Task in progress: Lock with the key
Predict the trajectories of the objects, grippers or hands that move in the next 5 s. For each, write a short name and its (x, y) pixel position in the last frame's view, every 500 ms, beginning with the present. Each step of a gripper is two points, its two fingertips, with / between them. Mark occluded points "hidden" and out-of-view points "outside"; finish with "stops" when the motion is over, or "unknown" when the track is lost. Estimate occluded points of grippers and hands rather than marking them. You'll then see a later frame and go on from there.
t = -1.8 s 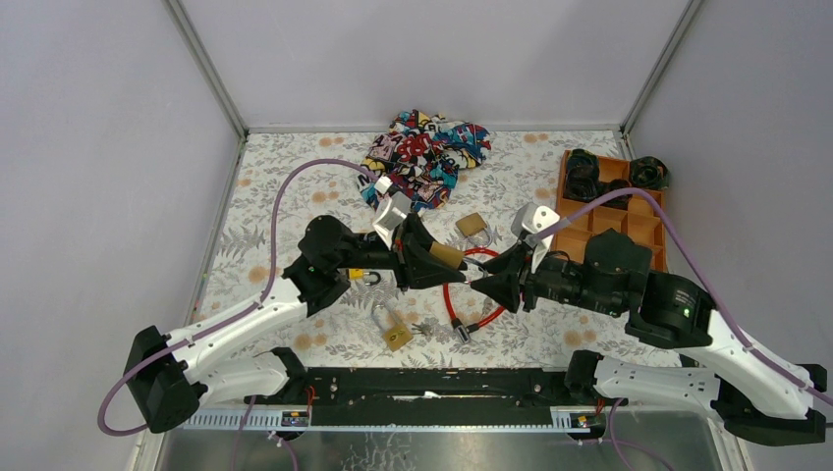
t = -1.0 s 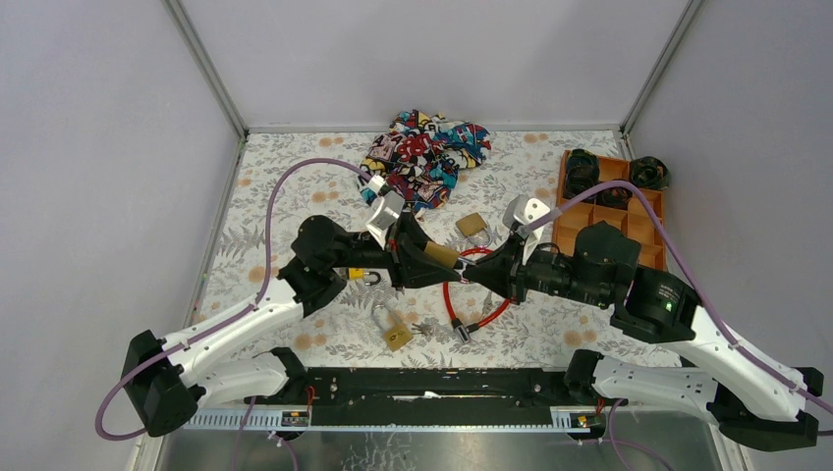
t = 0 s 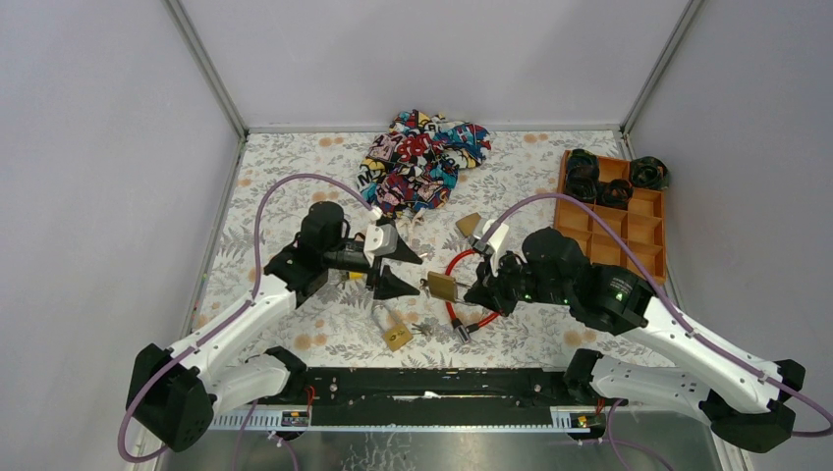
brass padlock: (448, 288) (448, 286) (455, 287) (413, 285) (346, 291) (335, 305) stops
robot's left gripper: (425, 262)/(423, 292) (432, 279)/(431, 288) (425, 277)/(425, 277) (363, 261)/(363, 261) (311, 277)/(311, 277) (313, 290)/(313, 321) (317, 238)/(343, 262) (330, 284)/(341, 256) (330, 281)/(336, 251) (326, 266)/(333, 238) (294, 259)/(309, 230)
robot's right gripper: (465, 295)/(465, 294) (465, 294)/(465, 293) (469, 292)/(470, 291) (458, 284)/(458, 283) (348, 299)/(349, 299) (332, 310)/(341, 310) (382, 227)/(413, 216) (448, 214)/(480, 202) (454, 243)/(483, 234) (371, 294)/(385, 267) (358, 286)/(359, 257)

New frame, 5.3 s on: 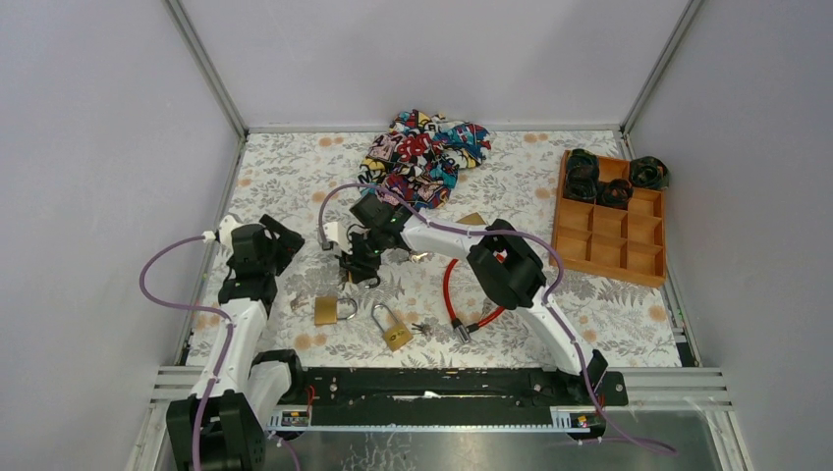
yellow padlock: (361, 275) (367, 265) (379, 242) (382, 257) (383, 262) (382, 260) (387, 250) (391, 245) (393, 235) stops
robot's left gripper: (275, 261)/(297, 234) (298, 222)/(324, 230) (361, 232)/(363, 273) (385, 236)/(384, 266) (389, 242)/(387, 266) (389, 245)/(388, 261) (390, 240)/(393, 255) (393, 238)/(397, 252) (397, 231)/(402, 245) (394, 224)/(399, 240) (399, 237)/(403, 253)
robot's right gripper: (353, 281)/(352, 267) (350, 274)/(354, 263) (372, 248)/(378, 238) (373, 263)/(379, 254) (372, 265)/(377, 255) (373, 266)/(385, 249) (421, 274)/(433, 237) (397, 231)/(397, 231) (423, 262)/(423, 262) (412, 245)/(426, 227) (412, 248)/(412, 247)

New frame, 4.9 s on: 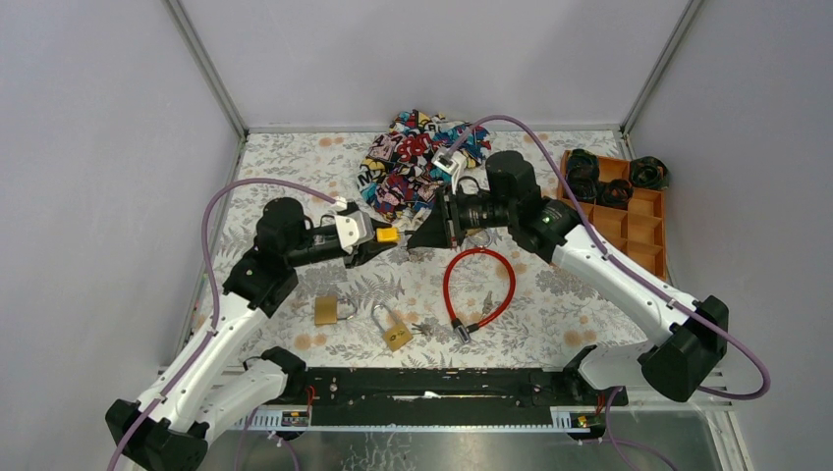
yellow padlock: (393, 235) (405, 245) (406, 246) (408, 245) (414, 229) (416, 223) (417, 224) (421, 226) (422, 227) (422, 228) (428, 215)
robot's left gripper: (395, 228)/(400, 244) (410, 243)/(412, 257) (412, 245)/(412, 260) (411, 245)/(412, 260) (408, 220)/(413, 256) (414, 214)/(415, 248) (420, 219)/(421, 234) (421, 219)/(421, 233) (422, 222)/(422, 236) (425, 222)/(426, 236) (435, 215)/(435, 229)
robot's right gripper: (409, 243)/(409, 241) (418, 247)/(419, 237) (421, 257)/(424, 230) (419, 253)/(419, 251) (425, 232)/(425, 232) (428, 229)/(428, 229) (429, 232)/(429, 232) (432, 244)/(436, 219) (440, 240)/(443, 225) (438, 235)/(438, 235) (445, 224)/(445, 224)

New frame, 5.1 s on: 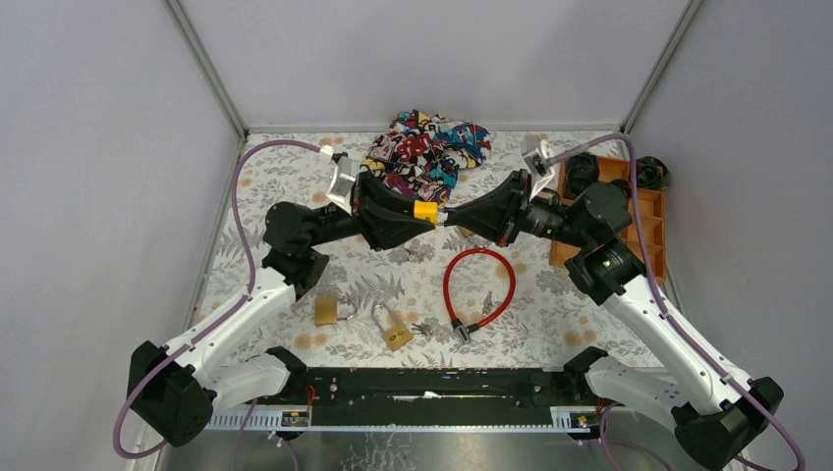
yellow padlock: (429, 212) (448, 219) (445, 217) (433, 203) (435, 203) (444, 188) (445, 200) (437, 232) (436, 236) (441, 239) (450, 252)
robot's left gripper: (437, 210)/(437, 224) (459, 214)/(459, 227) (455, 211)/(455, 224) (433, 194)/(434, 206) (439, 202)/(441, 214) (450, 186)/(453, 197) (449, 193)/(452, 205) (439, 223)/(440, 236) (439, 227)/(440, 239) (443, 228)/(443, 247) (417, 215)/(418, 245)
robot's right gripper: (445, 216)/(445, 216) (446, 195)/(446, 195) (450, 201)/(450, 201) (448, 213)/(448, 213) (447, 212)/(447, 212) (445, 199)/(445, 199) (449, 208)/(450, 207) (457, 257)/(463, 233) (444, 250)/(446, 234) (439, 252)/(439, 252) (453, 261)/(453, 260)

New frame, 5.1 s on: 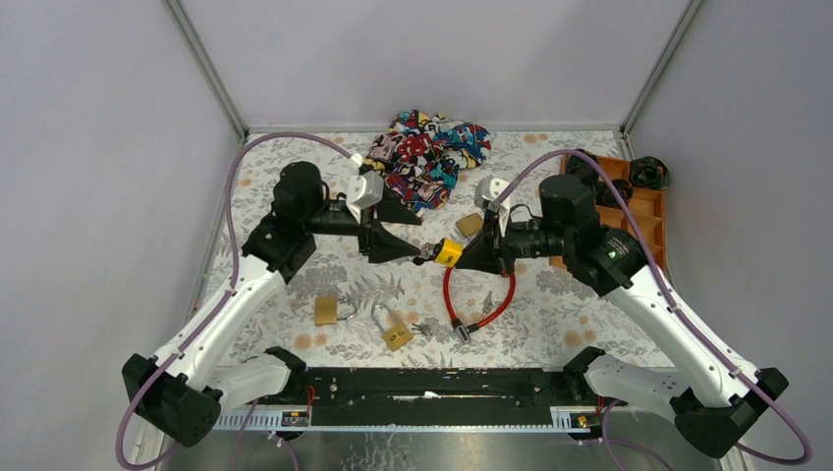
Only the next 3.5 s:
yellow padlock: (452, 254) (454, 255) (457, 258) (461, 252) (437, 256) (418, 295) stops
robot's left gripper: (423, 222)/(423, 250) (442, 247)/(442, 254) (440, 251)/(440, 251) (393, 225)/(393, 225) (375, 258)/(375, 258) (361, 271)/(367, 267) (329, 237)/(357, 226) (275, 235)/(311, 227)
robot's right gripper: (455, 262)/(455, 262) (459, 264)/(459, 263) (461, 265)/(462, 264) (468, 261)/(468, 260) (431, 270)/(432, 270) (418, 302)/(424, 301) (445, 234)/(478, 227) (541, 231)/(580, 240)

